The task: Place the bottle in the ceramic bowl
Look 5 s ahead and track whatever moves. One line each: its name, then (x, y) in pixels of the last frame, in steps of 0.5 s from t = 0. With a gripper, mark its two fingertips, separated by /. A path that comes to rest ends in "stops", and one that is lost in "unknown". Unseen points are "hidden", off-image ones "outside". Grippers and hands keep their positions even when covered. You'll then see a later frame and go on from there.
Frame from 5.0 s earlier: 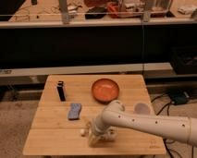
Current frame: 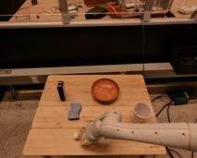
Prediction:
white plastic bottle: (94, 137) (93, 137) (93, 137) (92, 137) (92, 137) (91, 137) (91, 137) (91, 137) stops
robot's right gripper: (80, 146)/(79, 131) (78, 143)/(78, 133) (78, 139)/(78, 135) (77, 138)/(77, 136) (76, 138)/(77, 136) (76, 138)/(76, 135) (76, 137)/(76, 135) stops

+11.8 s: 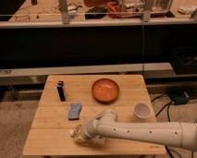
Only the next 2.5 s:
robot's right gripper: (75, 136)/(75, 134) (74, 137)/(75, 133) (73, 144)/(76, 127) (73, 148)/(77, 124) (77, 145)/(81, 120) (83, 141)/(86, 115)

